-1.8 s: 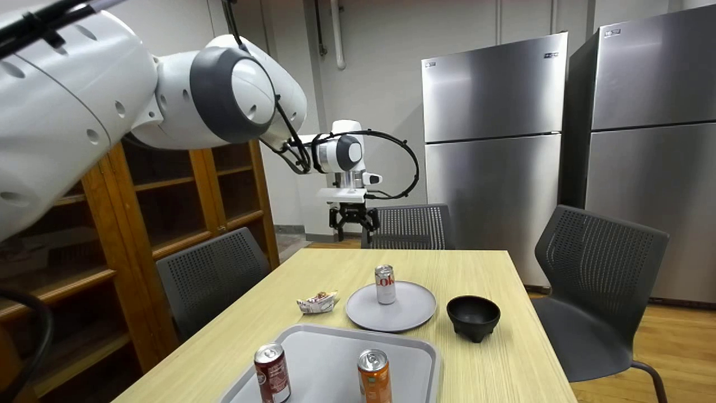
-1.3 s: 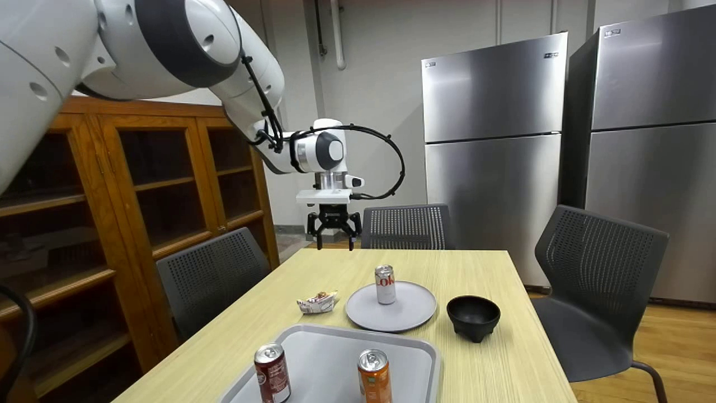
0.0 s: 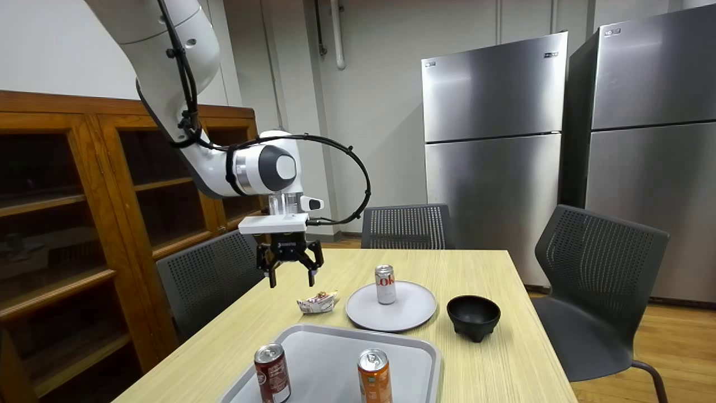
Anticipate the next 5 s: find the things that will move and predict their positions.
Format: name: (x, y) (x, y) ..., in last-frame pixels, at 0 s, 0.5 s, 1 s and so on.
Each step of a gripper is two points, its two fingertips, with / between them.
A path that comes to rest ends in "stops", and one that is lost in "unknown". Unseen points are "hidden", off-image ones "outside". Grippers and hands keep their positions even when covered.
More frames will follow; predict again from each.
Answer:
dark red soda can: (272, 375) (272, 375) (272, 375) (272, 375) (272, 375) (272, 375) (272, 375) (272, 375) (270, 375) (271, 372) (282, 358)
gripper: (311, 285)/(276, 287) (312, 286)/(276, 288) (310, 298)/(274, 302) (301, 318)/(264, 322) (295, 333)/(256, 337) (292, 345)/(253, 350) (289, 357)/(248, 361) (289, 364)/(248, 367) (282, 368)/(253, 371) (280, 367)/(252, 369) (279, 356)/(253, 357)

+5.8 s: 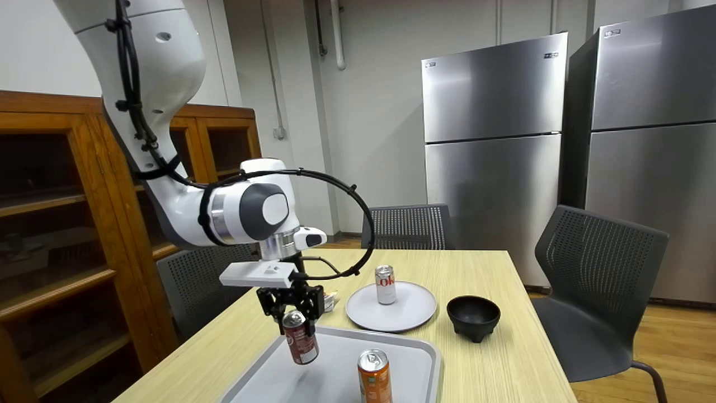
dark red soda can: (300, 337) (322, 323) (337, 313) (343, 306) (350, 299) (356, 295) (359, 297) stops
gripper: (311, 334)/(286, 333) (333, 320)/(310, 319) (347, 310)/(325, 310) (353, 304)/(332, 304) (360, 296)/(340, 296) (366, 292)/(346, 291) (370, 293)/(350, 292) (373, 294)/(353, 293) (377, 290)/(352, 289) (380, 280)/(351, 279) (382, 271)/(352, 270)

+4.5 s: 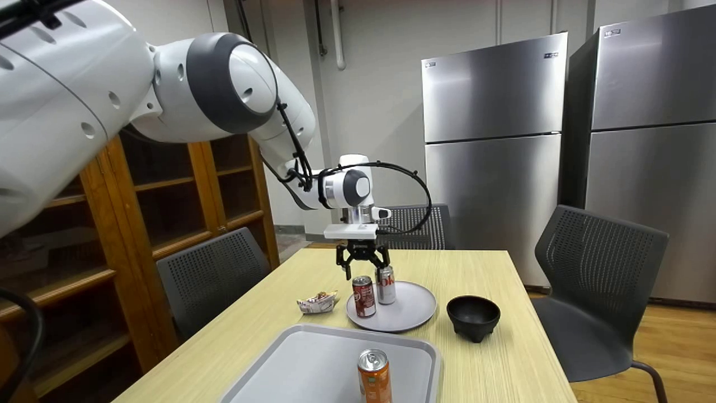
gripper: (380, 281)/(351, 280) (382, 271)/(352, 271) (379, 278)/(346, 278) (375, 292)/(341, 292) (383, 315)/(346, 313) (391, 339)/(351, 333) (395, 362)/(353, 352) (393, 375)/(350, 362) stops

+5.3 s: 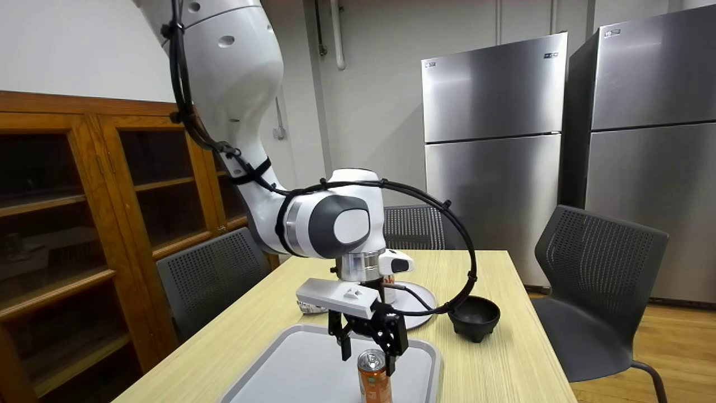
orange soda can: (375, 381) (375, 381) (374, 378) (375, 366) (378, 339) (378, 317) (383, 307) (390, 301) (395, 298) stops
gripper: (390, 372)/(348, 360) (392, 377)/(350, 365) (386, 378)/(359, 370) (388, 362)/(361, 355) (391, 334)/(365, 329) (391, 313)/(366, 310) (395, 303)/(372, 299) (401, 298)/(379, 294) (407, 294)/(385, 291) stops

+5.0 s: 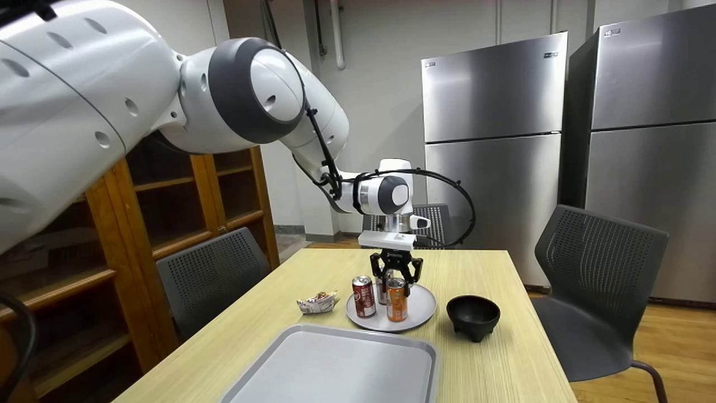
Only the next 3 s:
gripper: (408, 296)/(387, 293) (415, 282)/(385, 279) (416, 261)/(386, 259) (411, 247)/(380, 246) (401, 248)/(368, 246) (392, 248)/(358, 247) (383, 245)/(348, 245)

